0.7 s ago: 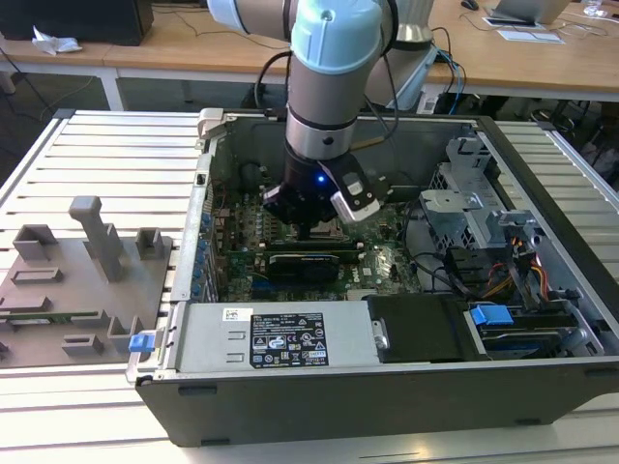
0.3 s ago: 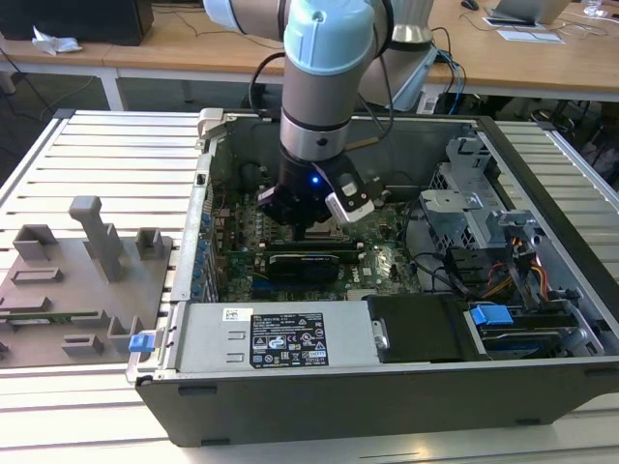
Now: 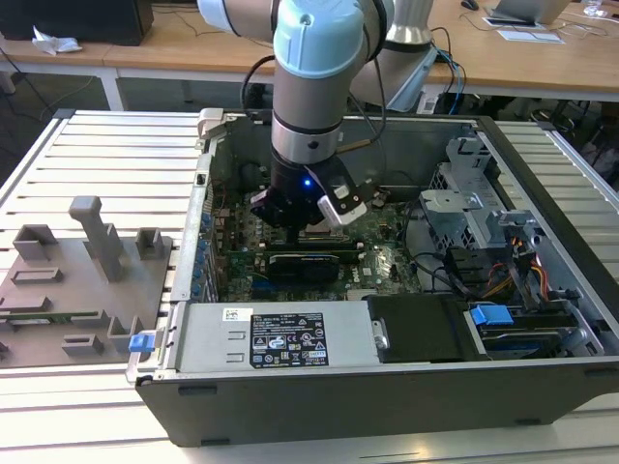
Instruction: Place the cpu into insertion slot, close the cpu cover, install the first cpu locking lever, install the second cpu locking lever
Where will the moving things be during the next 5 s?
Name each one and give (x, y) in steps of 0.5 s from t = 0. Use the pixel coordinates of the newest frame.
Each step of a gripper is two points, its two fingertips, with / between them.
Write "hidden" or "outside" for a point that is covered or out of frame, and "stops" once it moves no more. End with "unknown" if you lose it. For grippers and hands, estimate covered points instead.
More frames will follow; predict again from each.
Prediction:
gripper: (295, 239)/(294, 239) (289, 241)/(289, 241) (287, 242)/(286, 242) (286, 240)/(286, 240) (286, 239)/(285, 239) (287, 233)/(286, 233) (304, 230)/(304, 230) (320, 225)/(319, 226) (320, 217)/(320, 217) (321, 208)/(321, 208) (322, 202)/(321, 203)

